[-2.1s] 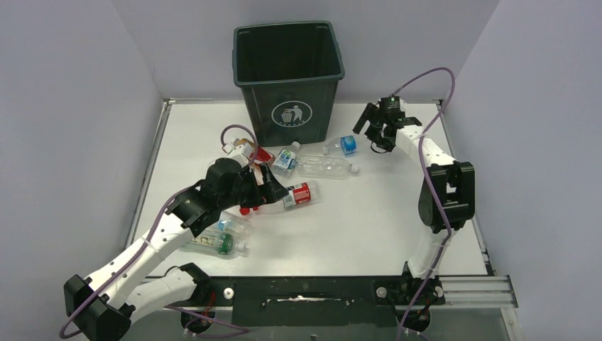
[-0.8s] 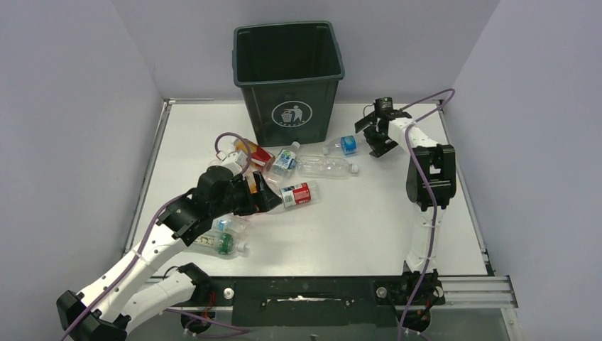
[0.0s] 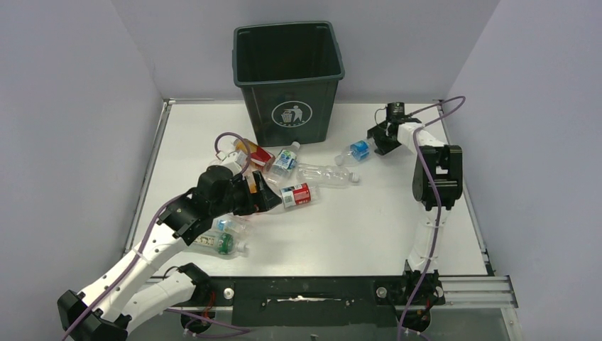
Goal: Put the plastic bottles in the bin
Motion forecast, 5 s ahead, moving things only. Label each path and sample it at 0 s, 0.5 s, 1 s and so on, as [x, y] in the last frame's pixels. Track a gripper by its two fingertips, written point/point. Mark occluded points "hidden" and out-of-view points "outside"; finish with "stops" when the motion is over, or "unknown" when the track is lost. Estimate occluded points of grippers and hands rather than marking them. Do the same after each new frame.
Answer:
clear bottle with blue label: [357, 152] [375, 140] [367, 160] [345, 196] [340, 203] [338, 201] [333, 201] [332, 198] [328, 177] [313, 120] [291, 59]
robot's left gripper: [260, 203]/[281, 199] [269, 197]/[289, 195] [291, 186]/[307, 186] [304, 193]/[318, 196] [317, 206]/[331, 211] [322, 209]/[337, 214] [323, 211]/[340, 217] [328, 211]/[337, 213] [326, 199]/[336, 201] [312, 146]/[322, 147] [293, 79]/[302, 78]
robot's right gripper: [370, 140]/[376, 150] [388, 126]/[394, 137] [374, 140]/[384, 149] [337, 181]/[349, 186] [335, 183]/[347, 187] [333, 183]/[345, 187] [327, 181]/[339, 185] [325, 179]/[338, 184] [328, 170]/[352, 179] [346, 168]/[371, 178] [344, 173]/[369, 183]

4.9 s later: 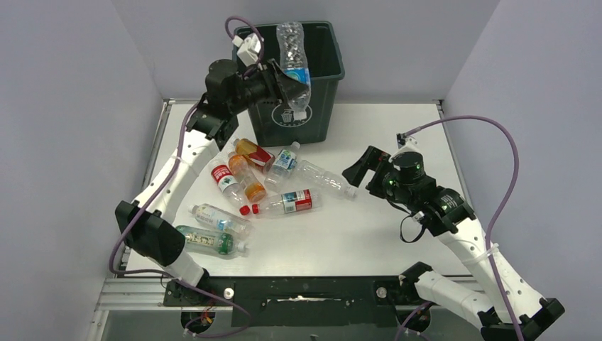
clear bottle with blue label: [293, 67] [276, 13] [274, 56] hidden hidden hidden hidden hidden hidden hidden hidden
clear unlabeled bottle with white cap: [324, 179] [324, 179] [324, 179] [324, 179] [323, 180] [319, 182] [315, 183] [311, 187] [310, 195] [309, 202] [307, 204]
red-capped bottle with red and teal label: [289, 203] [289, 203] [289, 203] [289, 203] [289, 203] [289, 203] [289, 204] [289, 206] [287, 216] stops
robot's left gripper: [297, 86]/[306, 86] [280, 21]/[287, 18] [262, 33]/[275, 26] [258, 46]/[273, 38] [264, 84]/[281, 80] [272, 156]/[289, 152] [269, 159]/[286, 156] [271, 160]/[288, 157] [272, 165]/[289, 162] [273, 170]/[290, 167] [273, 173]/[290, 170]
robot's right gripper: [344, 172]/[369, 182] [346, 182]/[371, 192] [346, 185]/[372, 194] [348, 180]/[373, 190] [347, 180]/[370, 185] [348, 187]/[366, 188] [347, 188]/[363, 186] [341, 190]/[355, 188] [338, 188]/[354, 185] [325, 178]/[342, 172] [309, 198]/[325, 187]

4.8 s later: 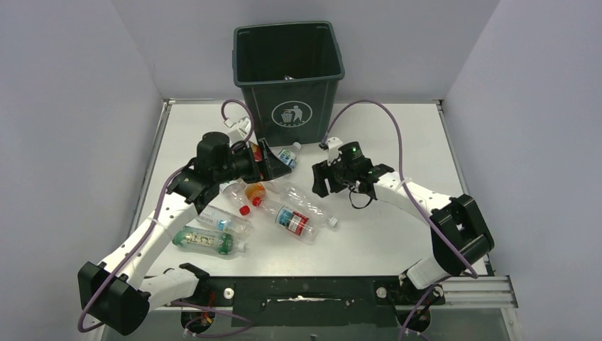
clear unlabeled bottle with white cap: [307, 204] [307, 204] [311, 200] [316, 191] [317, 178] [312, 173] [308, 176] [306, 178] [304, 170] [291, 132] [278, 75]
robot's left gripper: [273, 171]/[290, 169] [275, 175]/[292, 172] [276, 176]/[293, 173] [278, 177]/[296, 174] [288, 175]/[303, 169] [294, 170]/[308, 164] [294, 170]/[309, 164] [292, 169]/[308, 163] [295, 166]/[306, 162] [281, 121]/[292, 117] [262, 58]/[271, 52]
robot's right gripper: [314, 189]/[329, 181] [303, 208]/[321, 194] [309, 212]/[325, 200] [316, 207]/[327, 199] [317, 186]/[330, 179] [308, 190]/[321, 182] [308, 191]/[321, 183] [303, 193]/[317, 185] [298, 198]/[320, 183] [312, 192]/[338, 175] [314, 195]/[341, 180]

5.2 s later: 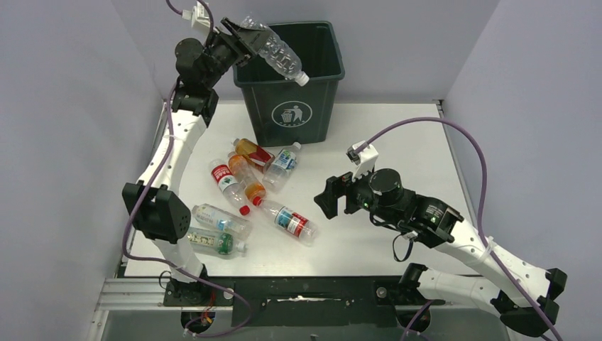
red-capped bottle with red and teal label: [286, 219] [286, 219] [286, 219] [286, 219] [285, 219] [286, 219] [295, 215] [305, 201] [315, 181] [319, 175] [321, 172]
robot's left gripper: [261, 37]/[269, 31] [256, 17]/[271, 9] [251, 41]/[266, 32] [246, 90]/[260, 83] [255, 166]/[270, 160] [271, 184]/[288, 179] [274, 186]/[292, 181] [283, 178]/[299, 172] [290, 173]/[306, 167] [308, 180]/[324, 174] [320, 181]/[334, 176]
robot's right gripper: [315, 198]/[342, 184] [317, 201]/[343, 187] [311, 207]/[338, 193] [300, 222]/[323, 207] [294, 237]/[315, 220] [298, 239]/[314, 227] [309, 237]/[325, 227] [318, 228]/[336, 218] [324, 210]/[342, 204] [329, 204]/[348, 198] [328, 204]/[346, 198]

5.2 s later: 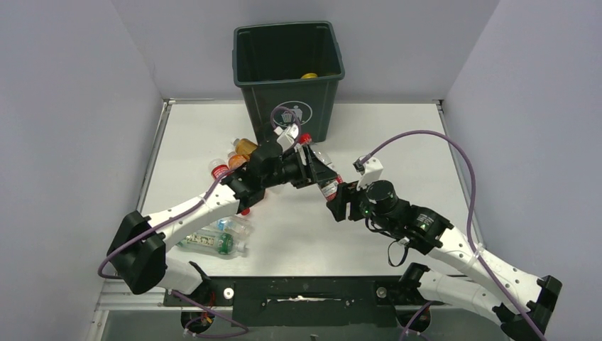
red-capped bottle with red and teal label: [323, 171] [331, 158] [333, 139] [320, 101] [304, 49] [303, 53] [301, 71] [297, 77] stops
robot's left gripper: [325, 177]/[335, 174] [332, 166]/[343, 164] [332, 145]/[344, 143] [320, 106]/[332, 104] [301, 42]/[312, 38] [290, 49]/[302, 40] [280, 62]/[293, 53] [253, 56]/[271, 52] [267, 135]/[290, 136] [267, 162]/[291, 167] [269, 166]/[292, 173]
robot's right gripper: [329, 203]/[348, 197] [327, 204]/[354, 195] [333, 205]/[360, 197] [334, 205]/[361, 198] [333, 206]/[360, 199] [333, 206]/[360, 199] [330, 207]/[357, 200] [325, 209]/[351, 201] [320, 210]/[347, 202] stops

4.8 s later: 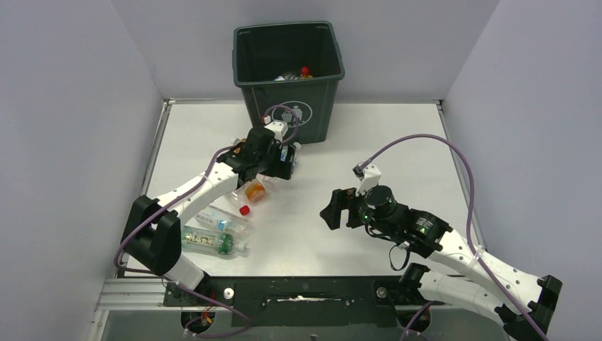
white-capped bottle with blue and green label: [282, 167] [283, 166] [283, 166] [284, 166] [285, 166] [285, 166] [286, 165] [288, 160] [295, 134] [302, 109] [310, 68]
robot's left gripper: [269, 164]/[292, 170] [270, 171]/[292, 178] [270, 169]/[292, 176] [274, 162]/[296, 171] [270, 161]/[292, 171] [271, 163]/[292, 174] [275, 171]/[291, 179] [277, 172]/[291, 179] [284, 156]/[299, 163] [286, 130]/[302, 138] [297, 81]/[314, 90]

